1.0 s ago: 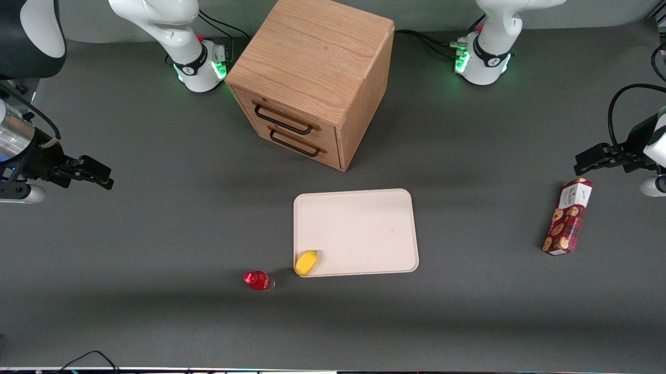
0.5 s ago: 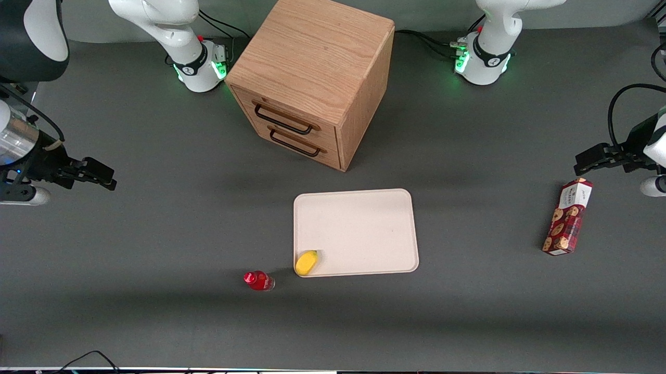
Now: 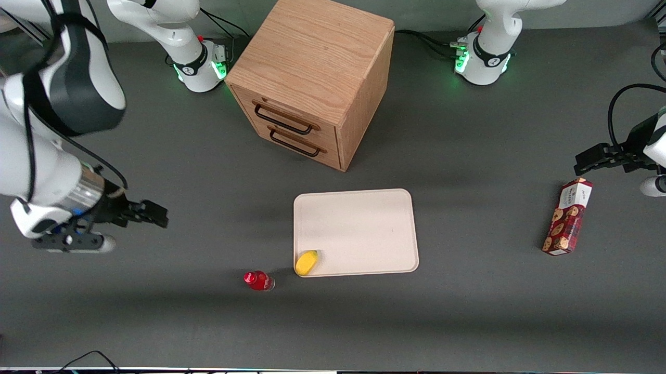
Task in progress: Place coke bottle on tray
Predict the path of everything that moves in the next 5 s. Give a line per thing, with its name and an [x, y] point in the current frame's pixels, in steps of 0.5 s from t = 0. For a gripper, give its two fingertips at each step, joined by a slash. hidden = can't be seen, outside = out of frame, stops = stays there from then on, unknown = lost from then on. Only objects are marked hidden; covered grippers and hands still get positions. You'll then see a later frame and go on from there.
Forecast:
red coke bottle: [259, 280] [259, 280] [259, 280] [259, 280] [259, 280] [255, 274] [244, 258] [242, 230] [299, 204] [309, 214] [308, 214]
gripper: [129, 224]/[166, 225] [197, 277]/[232, 278] [228, 283]/[259, 284] [238, 280]/[269, 280] [239, 280]/[267, 280] [246, 281]/[259, 282] [237, 268]/[251, 268] [218, 230]/[234, 229] [297, 193]/[312, 193] [303, 211]/[316, 211] [299, 214]/[312, 215]

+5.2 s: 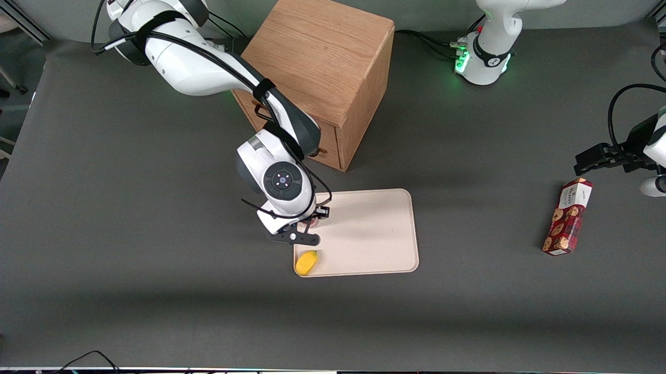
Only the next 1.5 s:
gripper: [301, 215]/[314, 216] [293, 215]/[321, 219] [218, 225]/[252, 235] [106, 207]/[142, 213]

